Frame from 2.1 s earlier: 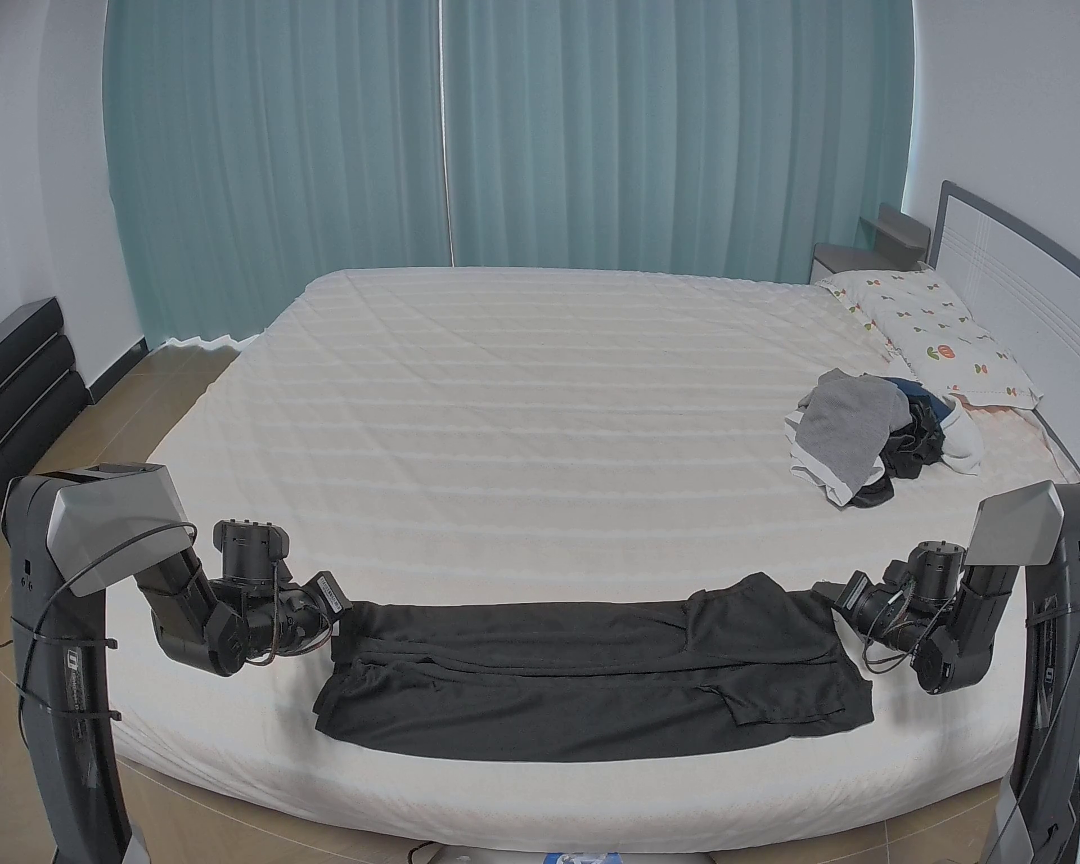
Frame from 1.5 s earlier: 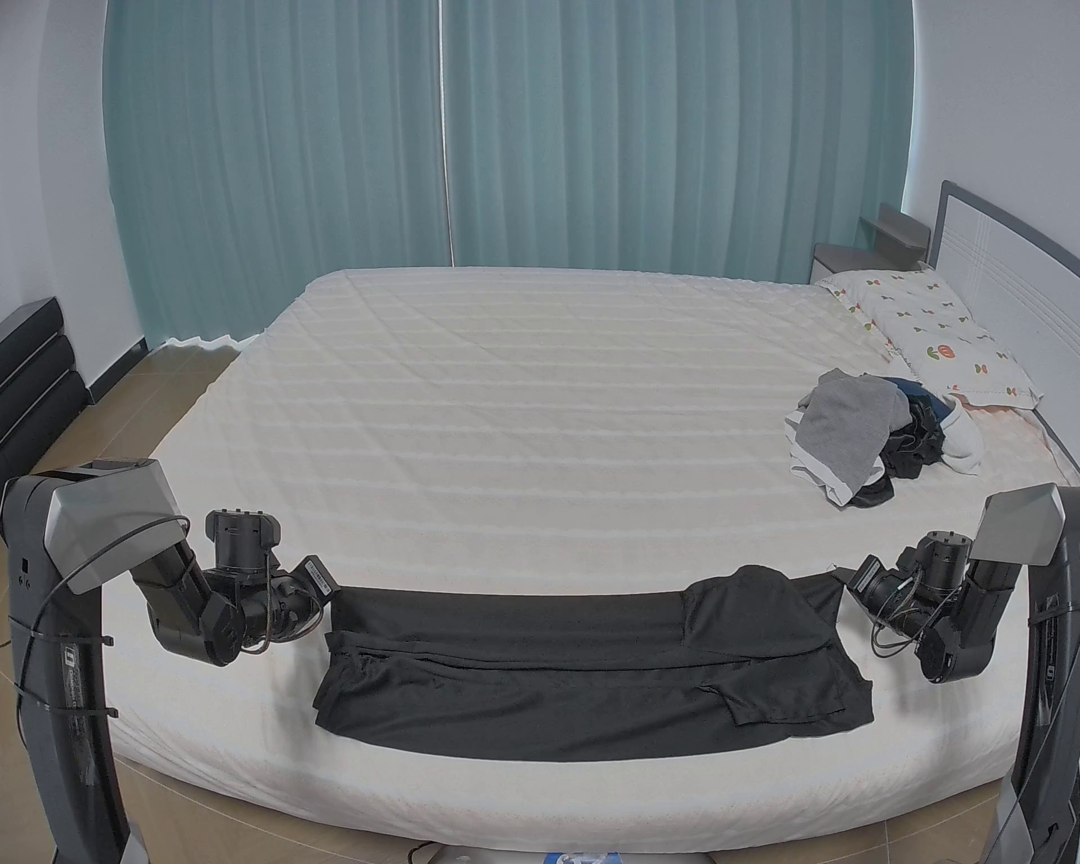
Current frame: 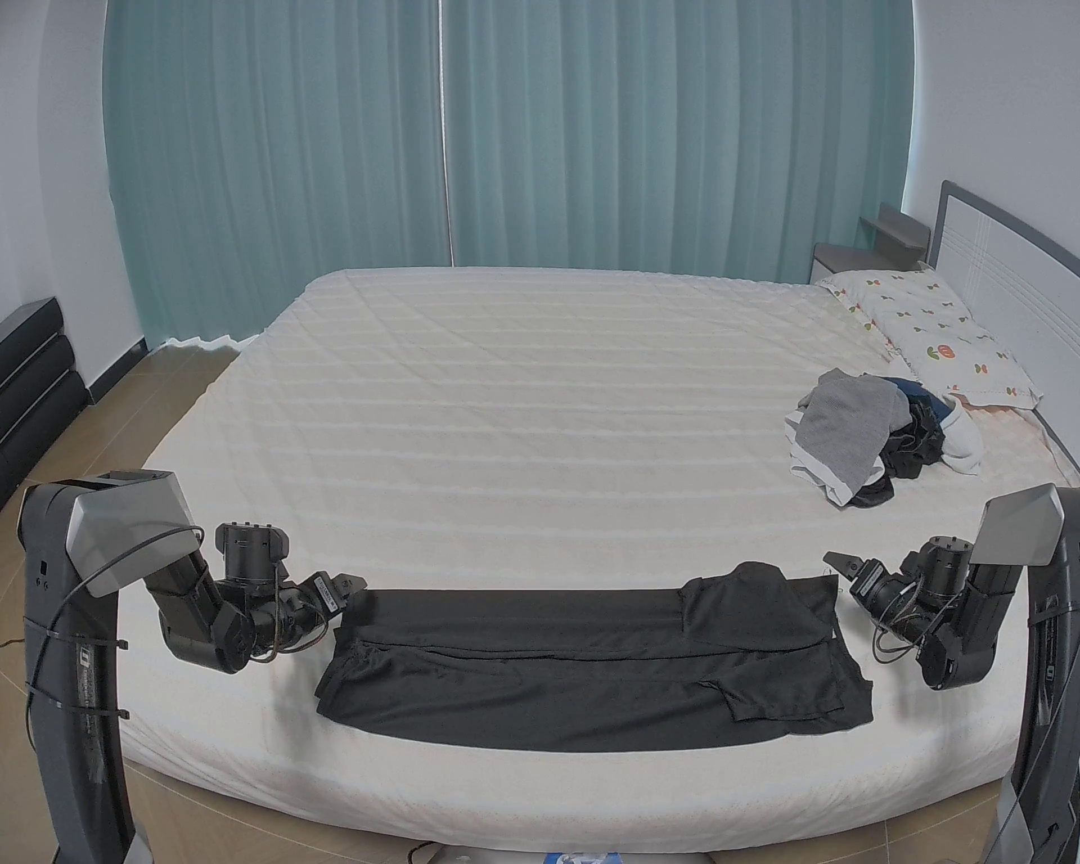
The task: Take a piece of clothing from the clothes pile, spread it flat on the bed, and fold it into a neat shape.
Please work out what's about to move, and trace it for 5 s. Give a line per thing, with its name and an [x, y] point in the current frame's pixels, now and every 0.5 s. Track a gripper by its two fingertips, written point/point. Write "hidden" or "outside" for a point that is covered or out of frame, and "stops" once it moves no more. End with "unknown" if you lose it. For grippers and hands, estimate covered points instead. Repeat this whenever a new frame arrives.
black T-shirt: [599, 661] [598, 649] [596, 641] stops
robot's left gripper: [312, 616]/[361, 583] [304, 626]/[358, 597] [327, 622]/[384, 598] [349, 617]/[360, 613] [334, 613]/[337, 612] [330, 620]/[379, 599] [352, 629]/[399, 613] [353, 624]/[356, 622] stops
robot's right gripper: [831, 552]/[859, 589] [832, 578]/[860, 613] [822, 588]/[853, 620] [814, 589]/[847, 619] [807, 590]/[840, 619] [805, 592]/[839, 620] [802, 593]/[836, 621] [801, 591]/[835, 619] [796, 593]/[829, 620] [799, 605]/[831, 628] [818, 622]/[820, 623]

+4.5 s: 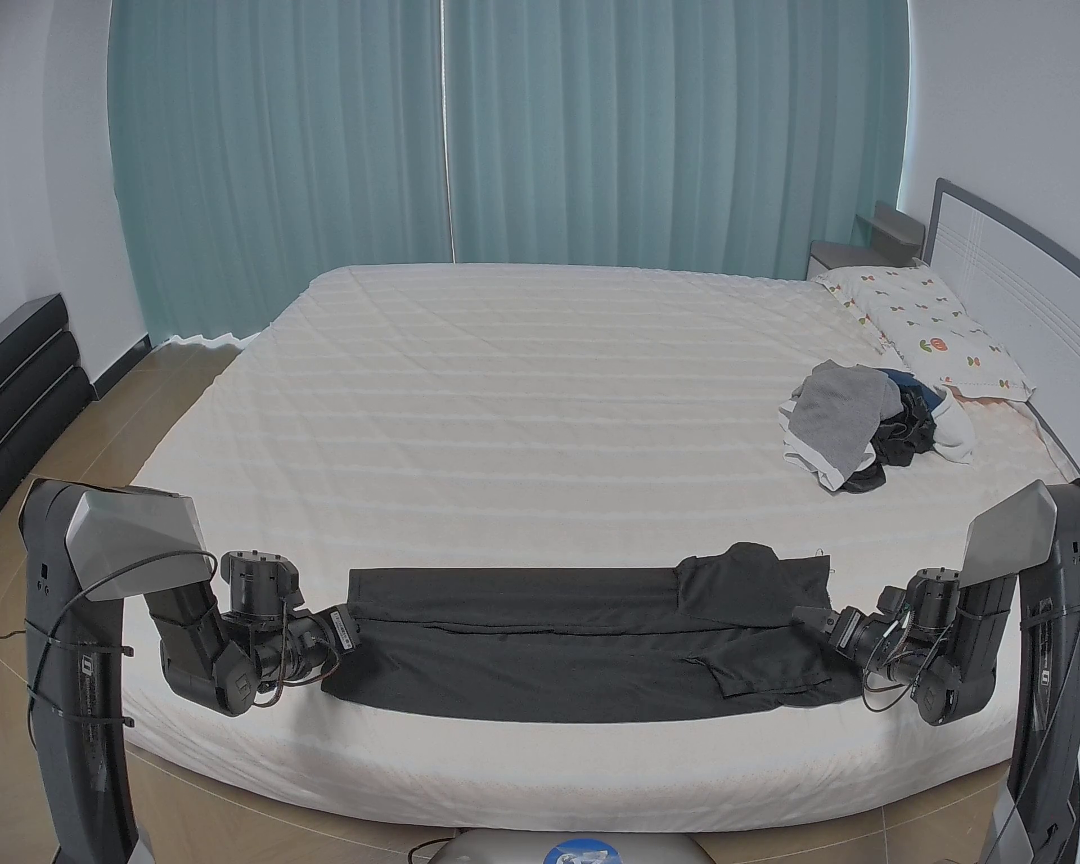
robot's left gripper: [349, 625]/[353, 623] [349, 625]/[353, 624] [342, 620]/[346, 619] [342, 618]/[345, 617] [344, 618]/[348, 617] [342, 625]/[356, 619] [318, 631]/[373, 607] [292, 598]/[344, 570] [339, 575]/[392, 540] [364, 607]/[419, 575] [332, 595]/[387, 563]
robot's right gripper: [799, 605]/[831, 628] [818, 622]/[820, 623] [835, 595]/[836, 596] [825, 592]/[826, 594] [818, 596]/[820, 598] [814, 602]/[816, 603] [797, 591]/[831, 616] [808, 581]/[839, 611] stops

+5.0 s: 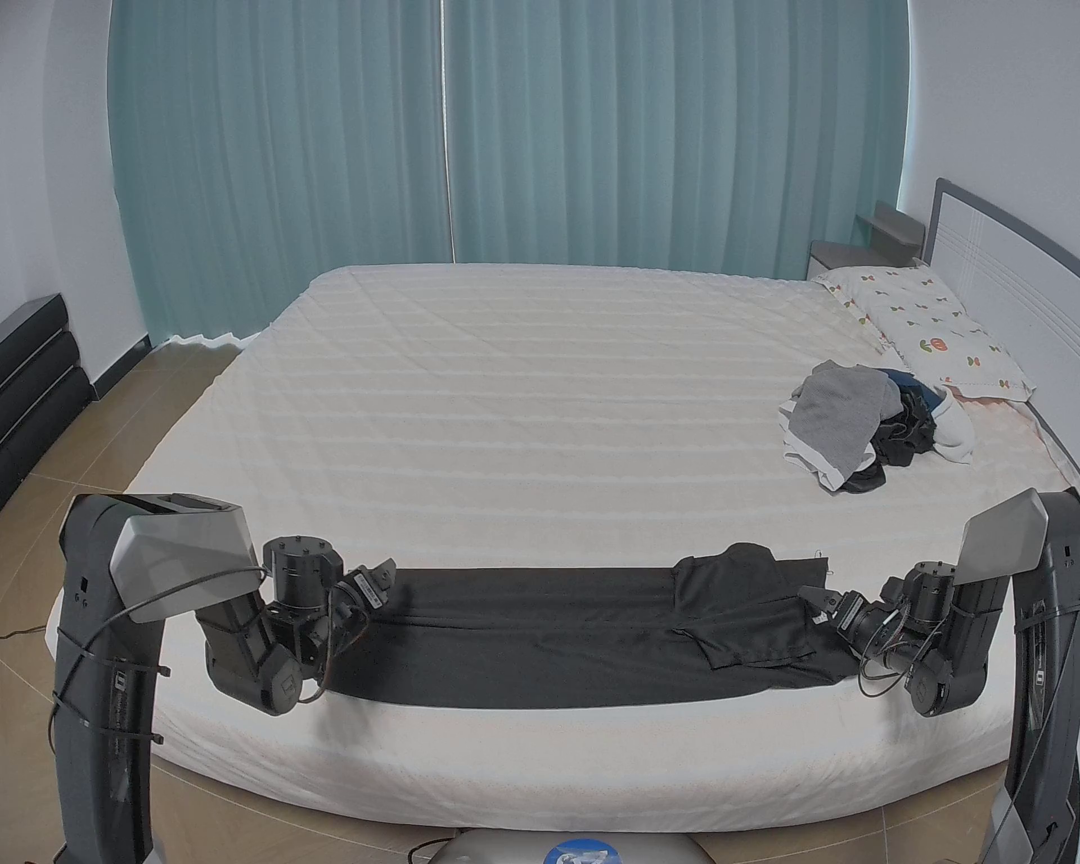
robot's left gripper: [332, 595]/[387, 563] [320, 586]/[371, 557] [329, 619]/[384, 601] [342, 625]/[399, 611] [334, 622]/[392, 607] [332, 605]/[391, 588] [330, 610]/[386, 590] [340, 618]/[396, 599] [362, 613]/[372, 609] [344, 602]/[349, 600] [345, 599]/[349, 597]

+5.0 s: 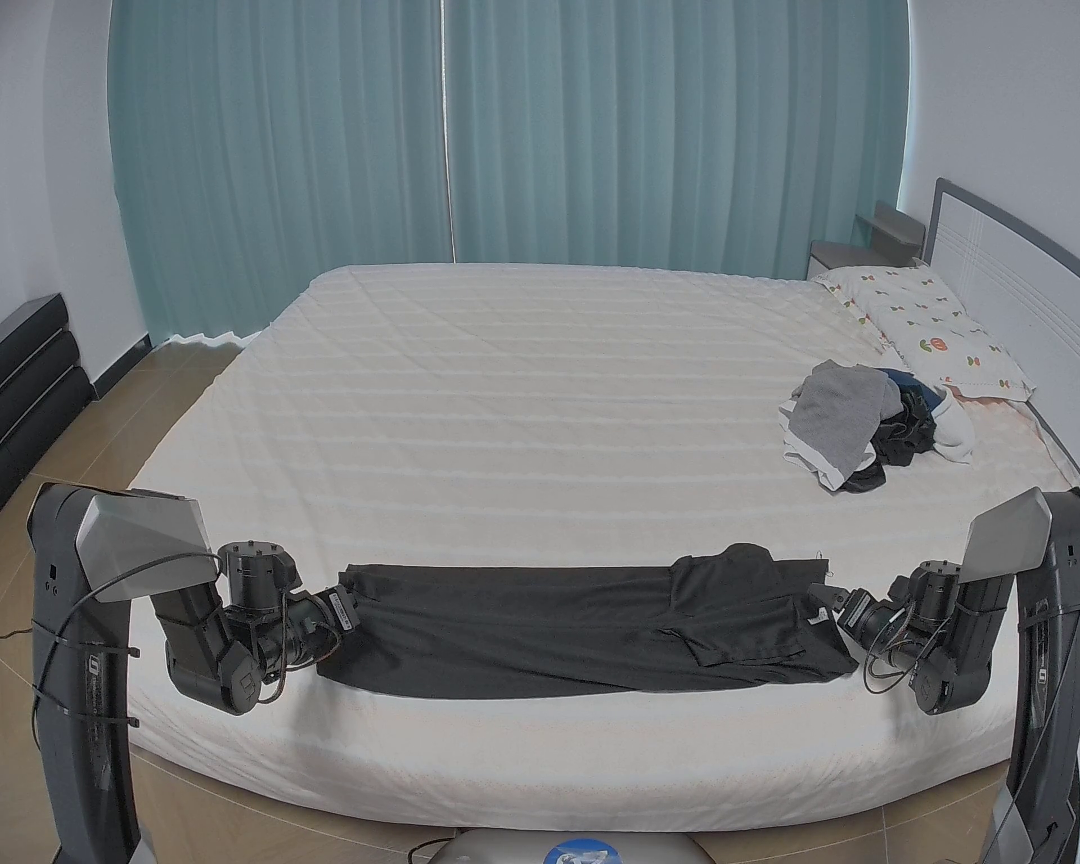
black T-shirt: [586, 626] [588, 613] [591, 601] [570, 602] [518, 604] [466, 606] [416, 606] [366, 606] [356, 610] stops
robot's left gripper: [345, 599]/[349, 597] [352, 580]/[356, 579] [367, 573]/[372, 571] [370, 564]/[375, 562] [381, 555]/[385, 553] [385, 553]/[389, 551] [388, 553]/[393, 551] [398, 548]/[402, 546] [422, 565]/[427, 563] [444, 573]/[448, 571] [417, 591]/[479, 561]
robot's right gripper: [817, 584]/[849, 615] [827, 571]/[857, 605] [833, 565]/[861, 601] [833, 566]/[861, 602] [831, 569]/[859, 604] [827, 574]/[856, 608] [822, 578]/[852, 612] [818, 581]/[849, 615] stops

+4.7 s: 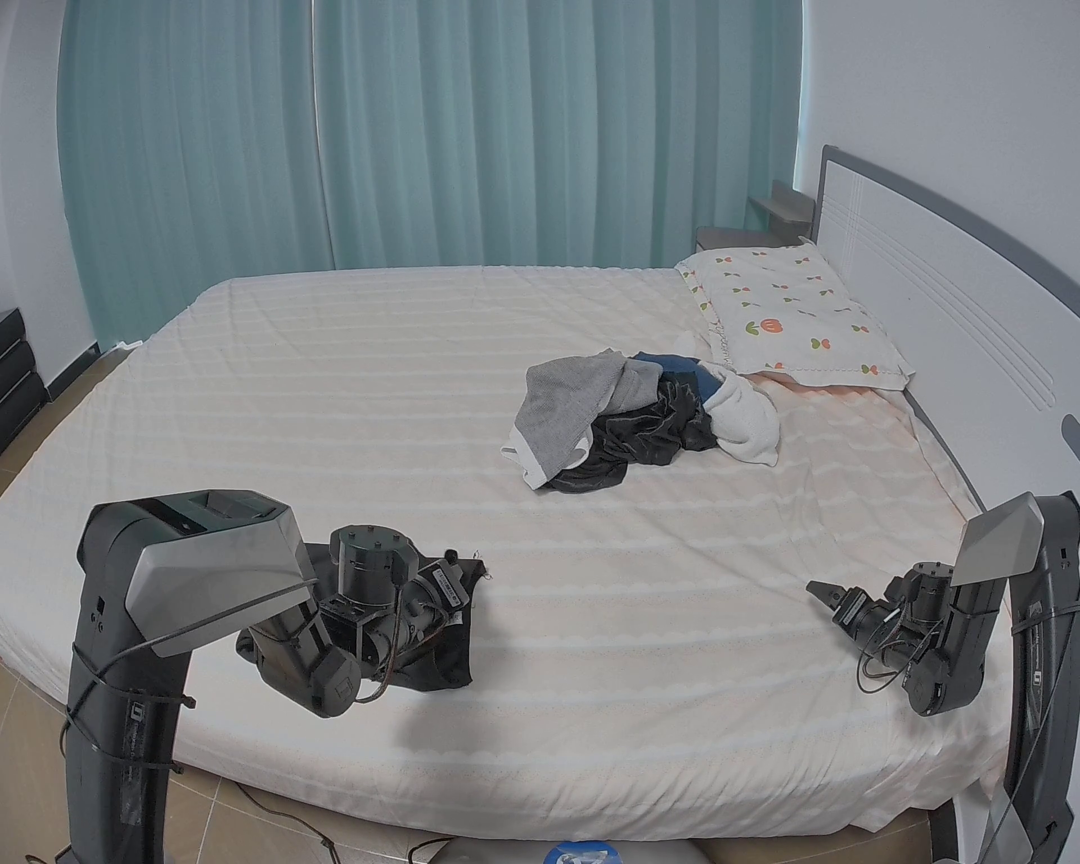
black T-shirt: [356, 611] [361, 611] [368, 593] [379, 571] [410, 569] [474, 570] [536, 573] [573, 584] [611, 595] [642, 607] [644, 610]
robot's left gripper: [440, 578]/[456, 570] [406, 598]/[467, 567] [374, 611]/[435, 578] [362, 595]/[422, 560] [337, 575]/[392, 536] [327, 571]/[381, 531] [323, 570]/[376, 530] [322, 579]/[375, 539] [325, 609]/[374, 560] [351, 637]/[402, 590] [359, 647]/[410, 602]
robot's right gripper: [816, 583]/[848, 616] [814, 586]/[846, 618] [815, 588]/[847, 620] [815, 588]/[847, 621] [817, 580]/[849, 614] [821, 551]/[854, 586] [789, 555]/[828, 588] [751, 567]/[800, 589] [721, 558]/[780, 573] [709, 585]/[777, 585] [758, 607]/[762, 607]

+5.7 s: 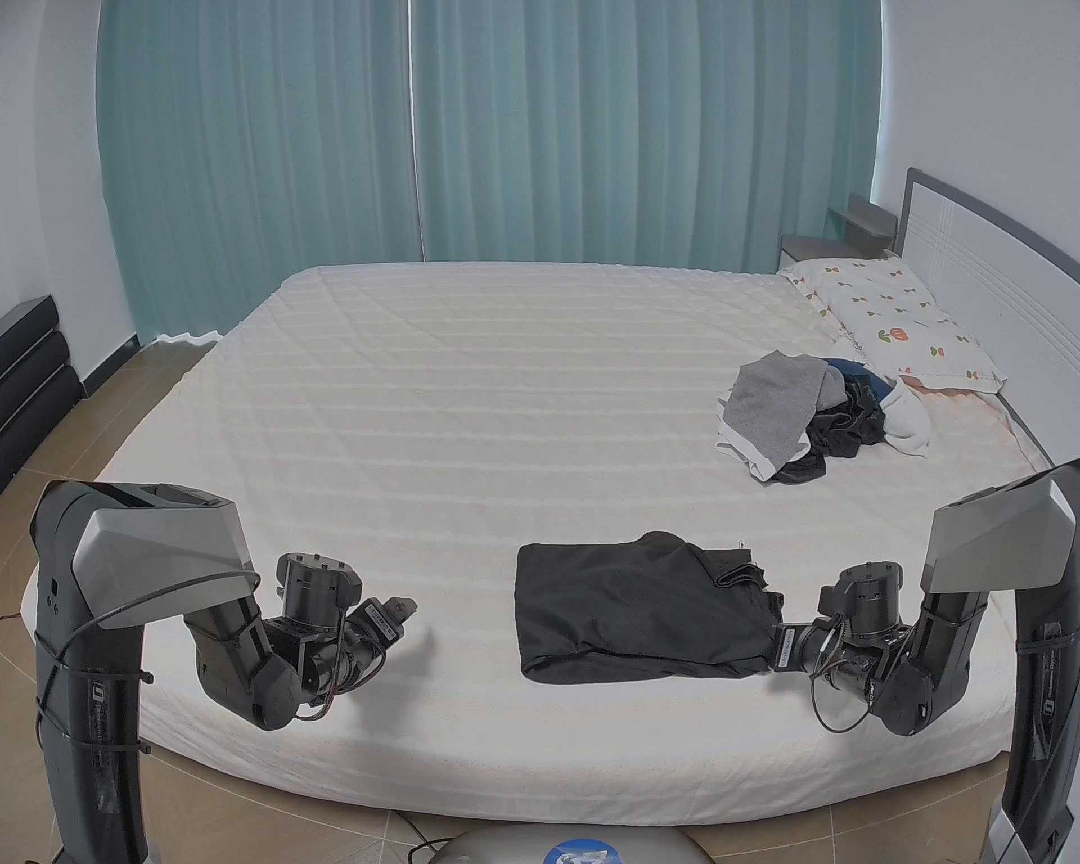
black T-shirt: [645, 611] [646, 610] [646, 609] [646, 609] [647, 608] [648, 608] [648, 607] [648, 607] [649, 617] [651, 628] [653, 640]
robot's left gripper: [360, 650]/[412, 605] [360, 651]/[412, 606] [360, 651]/[413, 607] [362, 647]/[414, 603] [362, 647]/[414, 604] [360, 647]/[412, 604] [369, 630]/[422, 586] [371, 633]/[425, 588] [376, 643]/[431, 601] [376, 648]/[433, 608] [376, 651]/[433, 613]
robot's right gripper: [778, 624]/[786, 624] [768, 559]/[827, 571] [709, 542]/[753, 585] [690, 544]/[734, 586] [691, 514]/[732, 556] [731, 489]/[765, 532] [731, 505]/[765, 547] [724, 517]/[761, 553] [726, 517]/[763, 553] [737, 548]/[762, 569] [764, 552]/[766, 554]

